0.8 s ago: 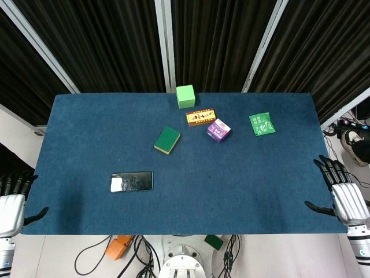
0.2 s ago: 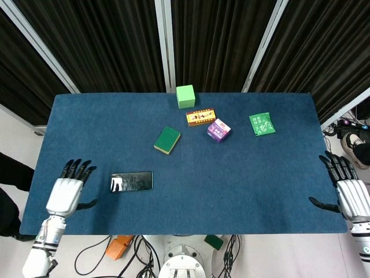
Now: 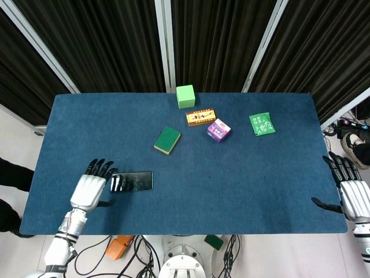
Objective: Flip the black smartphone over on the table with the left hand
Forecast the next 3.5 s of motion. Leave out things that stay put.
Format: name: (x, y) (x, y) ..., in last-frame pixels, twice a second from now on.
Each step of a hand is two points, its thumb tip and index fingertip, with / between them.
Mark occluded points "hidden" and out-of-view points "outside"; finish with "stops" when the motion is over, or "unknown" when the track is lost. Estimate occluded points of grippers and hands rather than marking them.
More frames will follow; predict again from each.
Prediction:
black smartphone with light blue back: (132, 181) (132, 181) (132, 181) (132, 180) (133, 183) (137, 186) stops
left hand: (114, 200)/(117, 169) (135, 197)/(136, 171) (135, 195)/(135, 172) (134, 191)/(133, 171) (134, 190)/(133, 172) (137, 191)/(142, 175) (140, 182)/(147, 167) (116, 170)/(116, 144)
right hand: (312, 198)/(323, 156) (309, 198)/(319, 156) (309, 198)/(320, 156) (310, 199)/(320, 157) (311, 200)/(322, 158) (313, 201)/(324, 160) (314, 202)/(326, 160) (316, 202)/(329, 160)

